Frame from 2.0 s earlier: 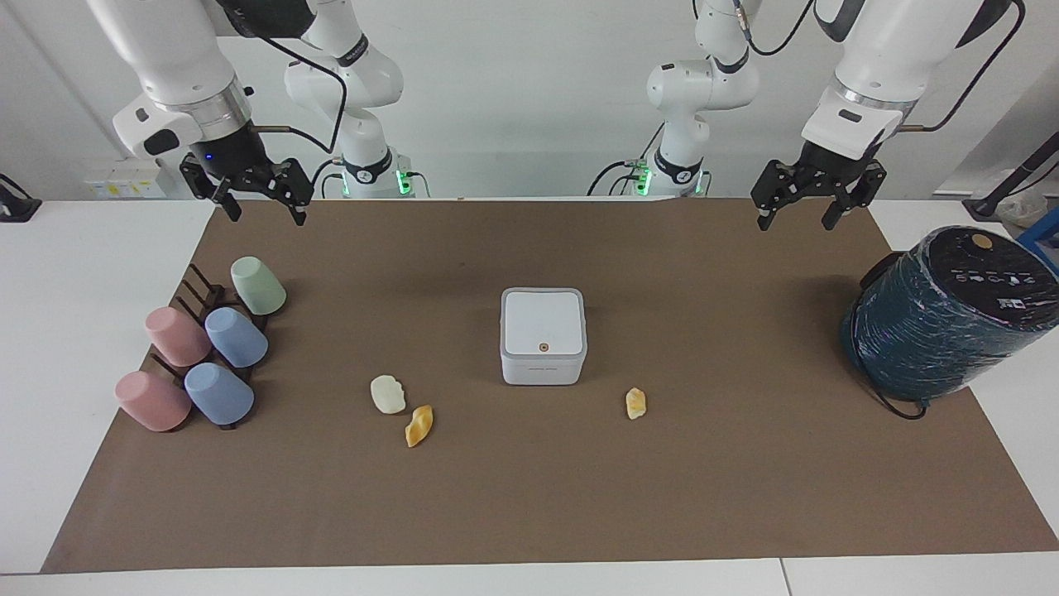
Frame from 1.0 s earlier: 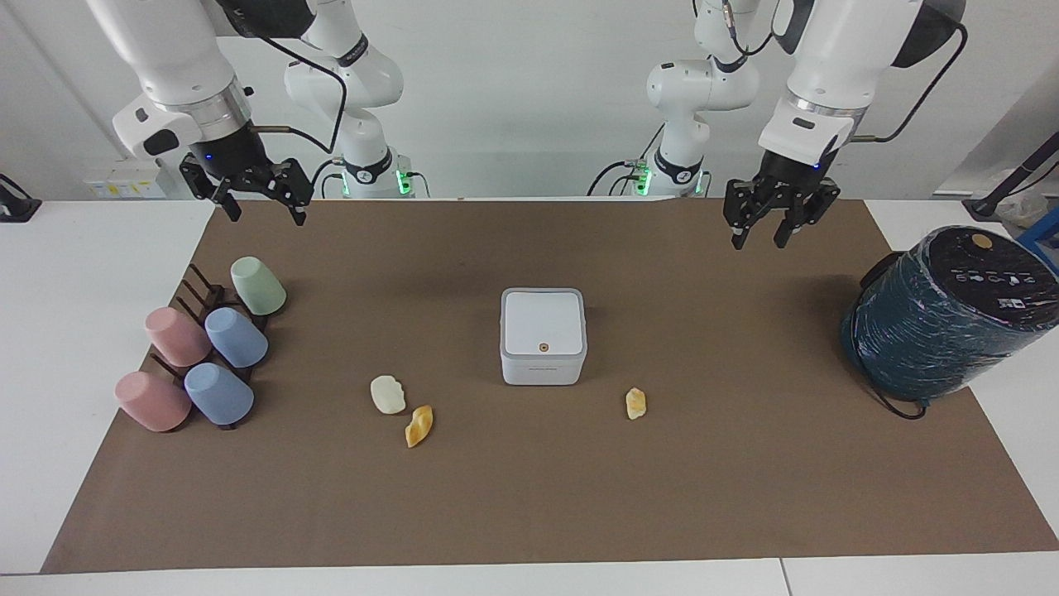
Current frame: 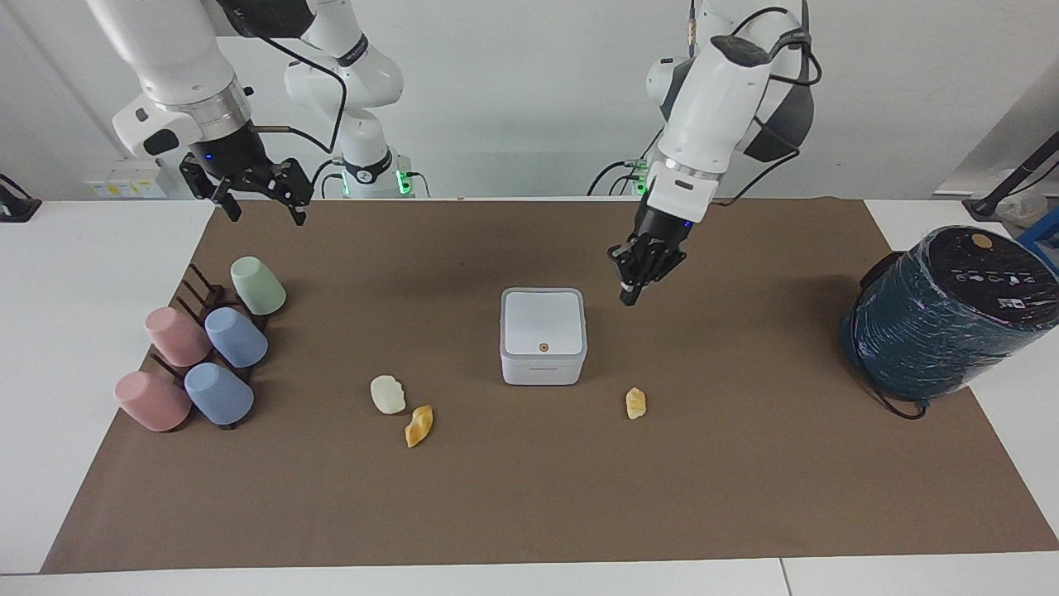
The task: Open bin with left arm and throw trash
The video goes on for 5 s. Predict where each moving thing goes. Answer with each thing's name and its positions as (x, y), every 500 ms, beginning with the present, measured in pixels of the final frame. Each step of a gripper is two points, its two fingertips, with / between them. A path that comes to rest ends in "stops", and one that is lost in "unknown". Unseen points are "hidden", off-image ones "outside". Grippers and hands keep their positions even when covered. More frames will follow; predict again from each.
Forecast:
white peel scrap: (387, 394) (387, 394) (387, 394) (387, 394) (387, 394) (387, 394) (387, 394) (387, 394) (389, 392) (416, 370) (484, 337)
robot's left gripper: (588, 327)/(589, 327) (578, 336)/(579, 336) (554, 346)/(555, 346) (553, 347)/(553, 347) (610, 330)/(626, 324) (652, 354)/(683, 346) (666, 387)/(698, 387) (631, 397)/(661, 399) (626, 400)/(654, 403) (628, 406)/(656, 409) (632, 409)/(650, 411)
robot's right gripper: (236, 216)/(296, 221) (239, 217)/(299, 222) (242, 218)/(301, 224) (243, 219)/(302, 226) (242, 222)/(302, 228) (248, 254)/(308, 260) (299, 368)/(355, 370) (344, 402)/(395, 396) (378, 406)/(407, 401) (391, 380)/(400, 379) (480, 343)/(486, 342)

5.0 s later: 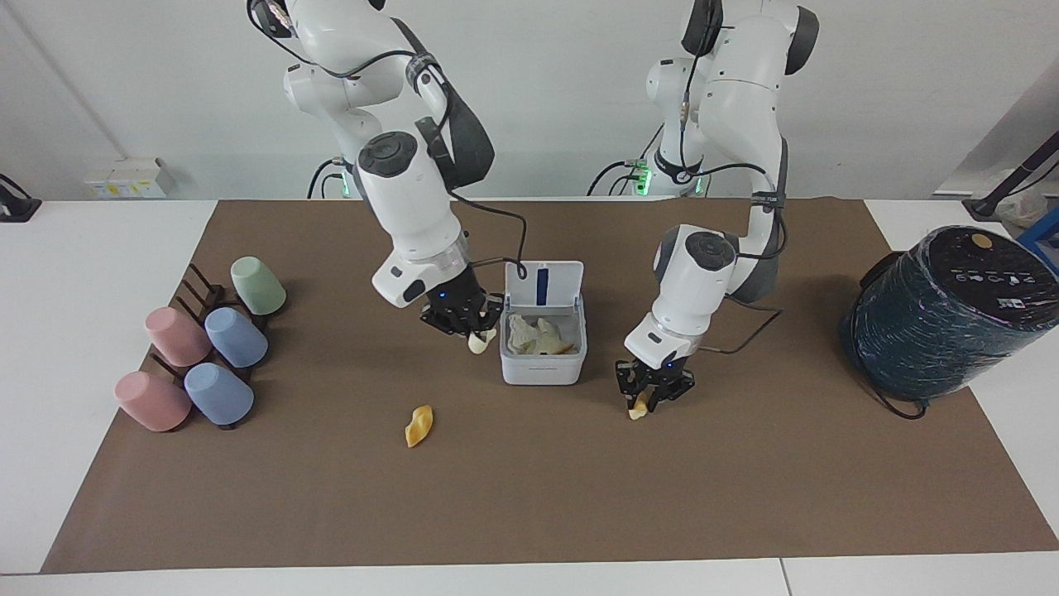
white peel scrap: (480, 338) (528, 330) (521, 341) stops
orange peel scrap: (419, 425) (419, 425) (419, 425) (419, 425) (419, 425) (410, 430) (408, 432) (404, 429) (448, 390) (511, 346) (533, 328)
small yellow peel scrap: (639, 406) (637, 406) (647, 407) (641, 381) (561, 336) (548, 339) stops
robot's left gripper: (631, 409)/(652, 411) (640, 410)/(641, 410) (650, 410)/(652, 410) (645, 382)/(648, 382) (551, 329)/(557, 330) (549, 319)/(589, 325) (679, 301)/(720, 302) (764, 214)/(808, 215) (739, 202)/(782, 203) (740, 214)/(787, 214) (743, 216)/(799, 216)
robot's right gripper: (473, 346)/(478, 345) (519, 330)/(530, 329) (499, 328)/(546, 323) (437, 366)/(489, 365) (389, 409)/(439, 412) (386, 430)/(421, 432) (394, 431)/(421, 433) (390, 421)/(411, 422) (444, 378)/(465, 378) (525, 333)/(545, 334) (527, 319)/(551, 321)

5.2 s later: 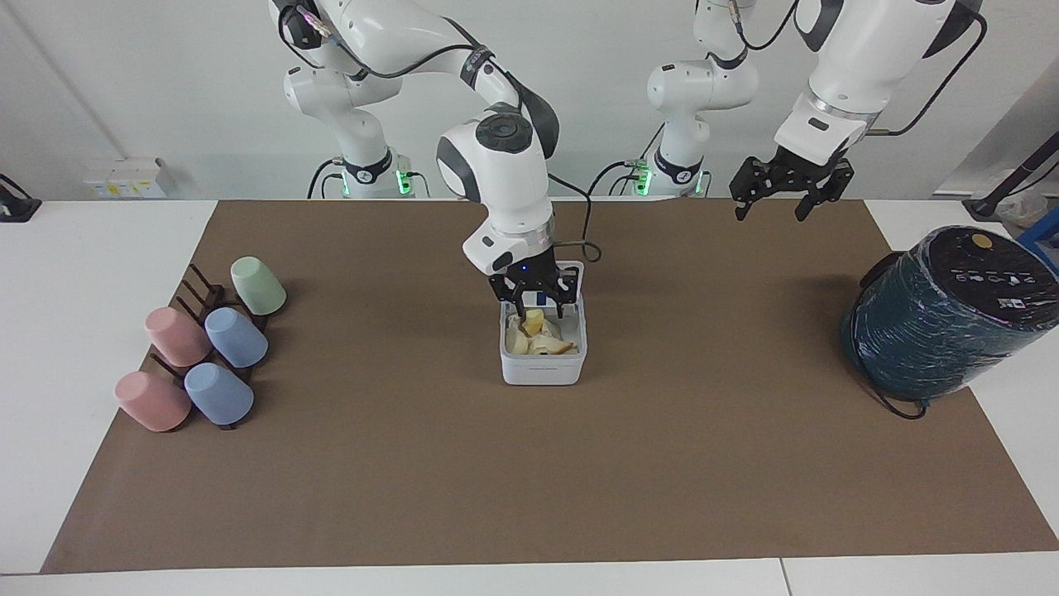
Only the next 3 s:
robot's right gripper: (523, 315)/(557, 316) (485, 318)/(536, 322) (393, 301)/(449, 305) (310, 249)/(370, 256) (248, 227)/(307, 232) (249, 220)/(307, 226) (257, 220)/(315, 226)

